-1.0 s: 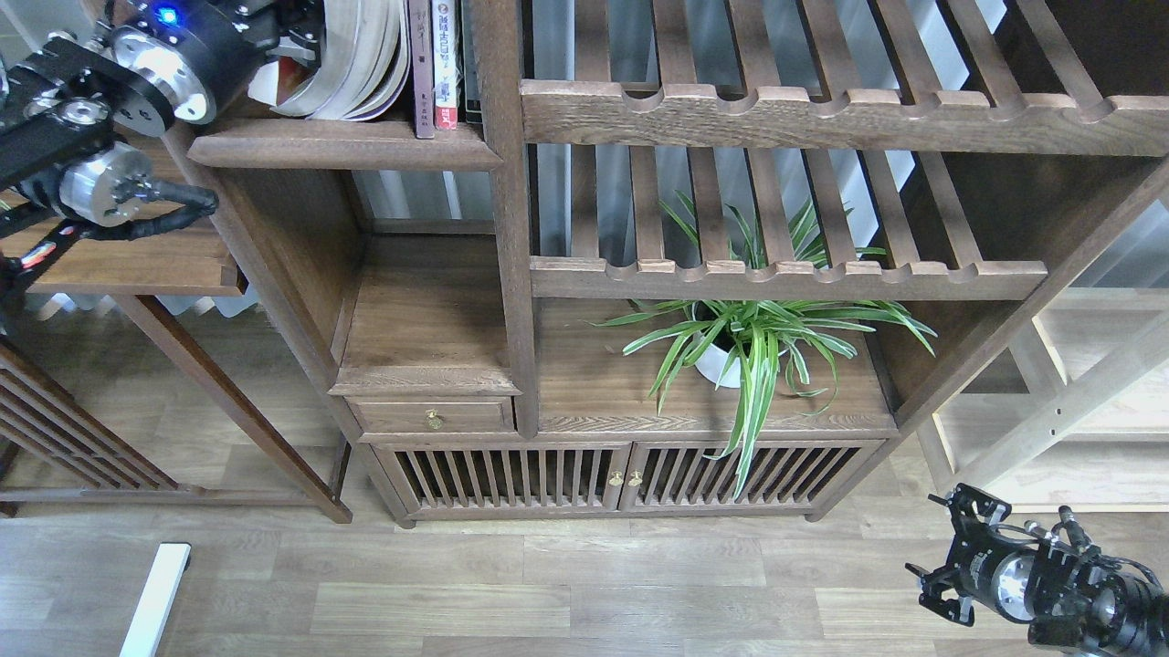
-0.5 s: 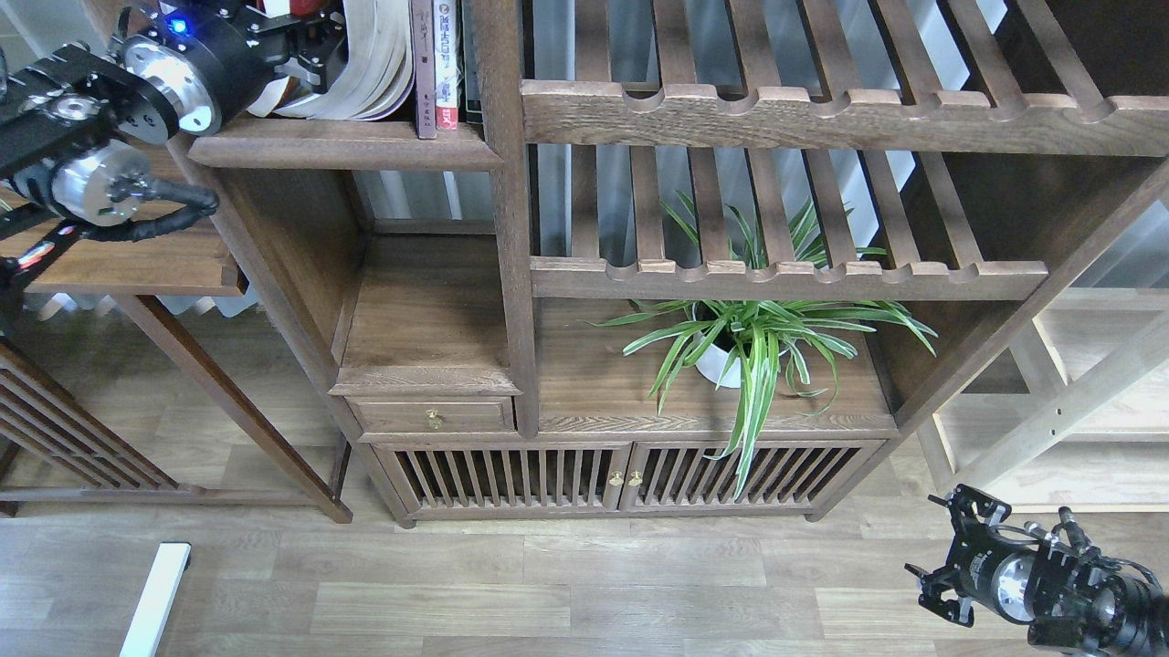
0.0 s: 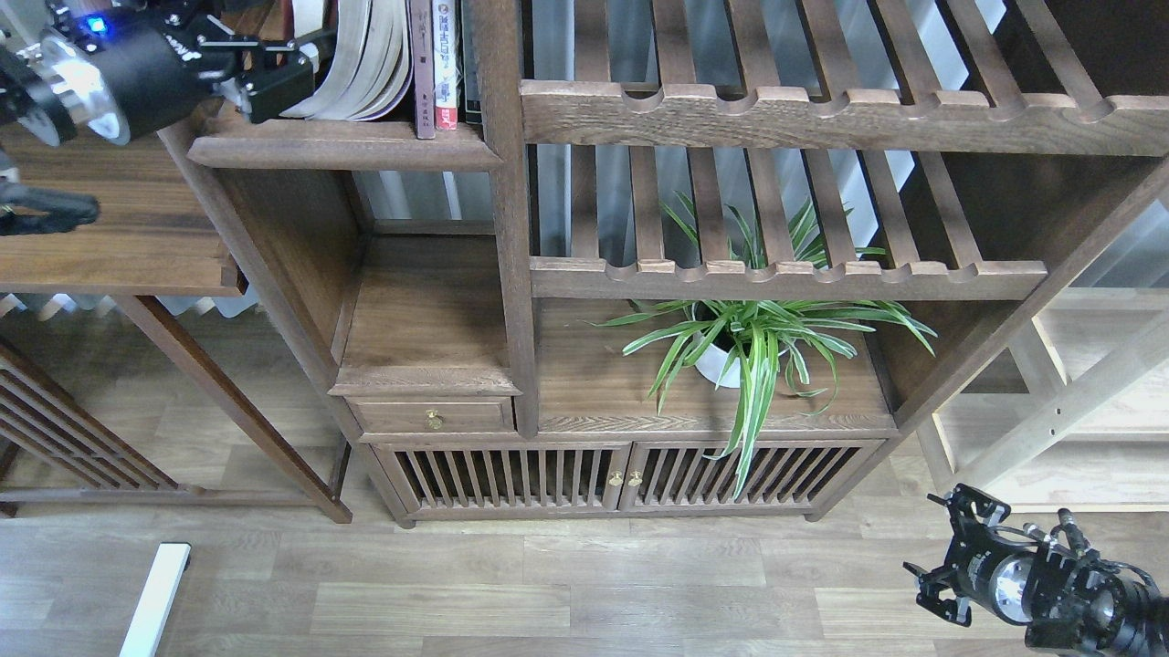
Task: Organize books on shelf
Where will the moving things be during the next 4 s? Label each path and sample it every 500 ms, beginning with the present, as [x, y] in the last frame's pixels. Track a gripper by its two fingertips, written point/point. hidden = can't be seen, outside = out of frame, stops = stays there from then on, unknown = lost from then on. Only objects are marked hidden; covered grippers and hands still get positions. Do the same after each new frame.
robot's left gripper: outside/[298, 50] [228, 14]/[235, 101] [194, 229]/[193, 305] [203, 450]/[204, 524] [198, 640]/outside outside outside outside outside
robot's right gripper: [899, 499]/[958, 514] [903, 514]/[963, 530] [908, 537]/[968, 554] [923, 552]/[985, 571] [909, 586]/[970, 611] outside outside outside outside

